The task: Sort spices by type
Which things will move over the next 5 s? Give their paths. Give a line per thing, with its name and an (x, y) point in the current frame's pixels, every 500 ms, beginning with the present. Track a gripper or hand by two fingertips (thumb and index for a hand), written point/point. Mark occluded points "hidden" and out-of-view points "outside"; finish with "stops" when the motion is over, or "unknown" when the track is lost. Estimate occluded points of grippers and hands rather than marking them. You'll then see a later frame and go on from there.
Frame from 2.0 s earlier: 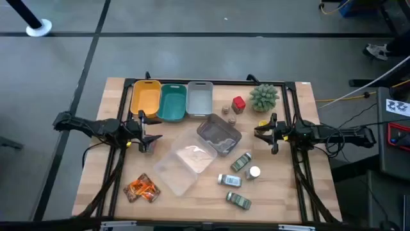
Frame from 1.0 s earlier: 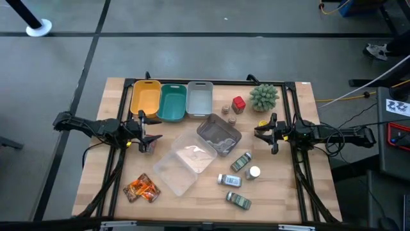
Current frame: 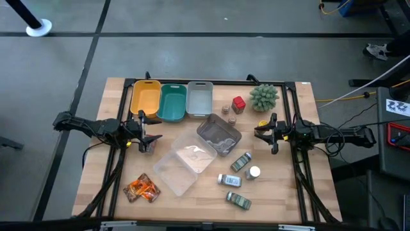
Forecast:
yellow-capped spice bottle: (261, 128) (261, 128) (261, 128) (261, 128) (261, 128) (261, 128) (261, 128) (261, 128) hidden (256, 128) (248, 120)
robot's right gripper: (254, 135)/(254, 129) (254, 133)/(255, 127) (254, 132)/(255, 126) (254, 130)/(256, 122) (259, 127)/(262, 116) (259, 128)/(263, 118) (258, 128)/(264, 118) (260, 128)/(267, 119) (260, 130)/(265, 123) (254, 130)/(258, 122) (249, 122)/(253, 114)

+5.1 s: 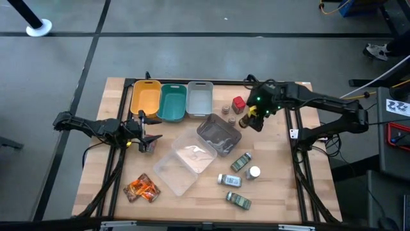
yellow-capped spice bottle: (247, 119) (234, 125) (231, 133) (228, 141) stops
robot's right gripper: (248, 121)/(251, 113) (235, 128)/(237, 119) (230, 139)/(230, 129) (231, 143)/(229, 133) (229, 144)/(228, 132) (226, 141)/(225, 129) (234, 122)/(233, 109) (236, 117)/(232, 106) (236, 122)/(231, 112) (234, 124)/(229, 115) (234, 126)/(230, 118)

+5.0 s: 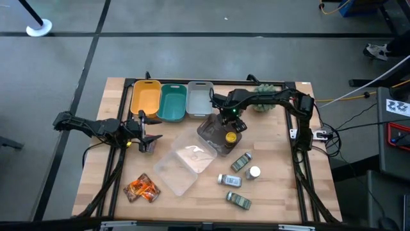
robot's right gripper: (234, 126)/(230, 118) (234, 125)/(231, 119) (236, 118)/(233, 112) (228, 105)/(225, 98) (212, 103)/(209, 96) (209, 109)/(205, 102) (207, 113)/(203, 107) (207, 112)/(203, 106) (204, 110)/(200, 102) stops

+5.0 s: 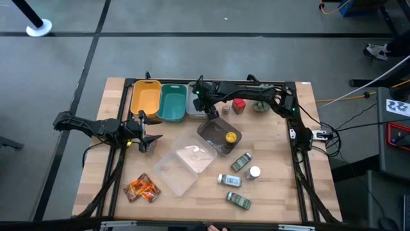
robot's right gripper: (204, 108)/(201, 101) (206, 112)/(204, 104) (206, 112)/(204, 104) (208, 114)/(206, 106) (209, 115)/(207, 107) (209, 116)/(207, 105) (208, 111)/(206, 100) (223, 111)/(223, 100) (225, 112)/(227, 102) stops

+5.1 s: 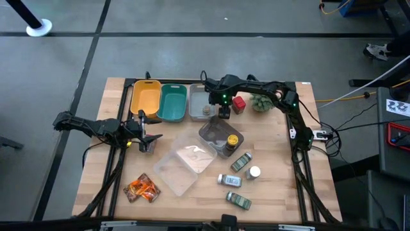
human hand: outside outside outside (228, 227)/(230, 219) (224, 226)/(226, 217) (220, 224)/(221, 215) outside outside outside outside outside
robot's left gripper: (162, 123)/(163, 135) (162, 123)/(163, 135) (162, 123)/(163, 135) (162, 123)/(163, 135) (162, 123)/(163, 135) (162, 123)/(163, 135) (162, 123)/(163, 135) (162, 123)/(163, 135) (162, 123)/(163, 135) (161, 121)/(161, 132) (156, 115)/(158, 124)
robot's right gripper: (225, 112)/(226, 105) (227, 110)/(228, 104) (224, 99)/(225, 93) (213, 95)/(214, 88) (209, 101)/(209, 94) (208, 103)/(208, 96) (208, 103)/(208, 95) (214, 96)/(214, 87) (226, 98)/(226, 89) (231, 96)/(232, 86) (242, 106)/(243, 97)

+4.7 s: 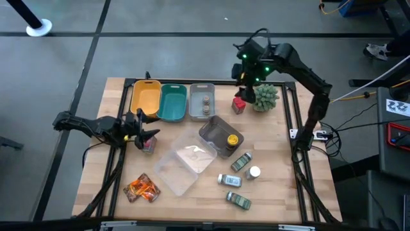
red-lidded spice tin: (149, 144) (149, 144) (149, 144) (149, 144) (149, 144) hidden hidden (166, 108) (166, 97) (168, 92) (170, 93)
robot's left gripper: (160, 119)/(160, 130) (155, 117)/(158, 125) (142, 134)/(151, 140) (144, 140)/(153, 145) (145, 141)/(154, 145) (148, 139)/(153, 142) (154, 131)/(159, 133) (163, 106)/(169, 110) (164, 94)/(170, 97) (168, 91)/(174, 94) (167, 93)/(173, 95)
robot's right gripper: (236, 97)/(236, 87) (248, 113)/(250, 105) (256, 119)/(258, 110) (255, 121)/(257, 113) (254, 123)/(256, 114) (244, 116)/(246, 107) (229, 109)/(231, 101) (220, 105)/(222, 96) (217, 106)/(219, 97) stops

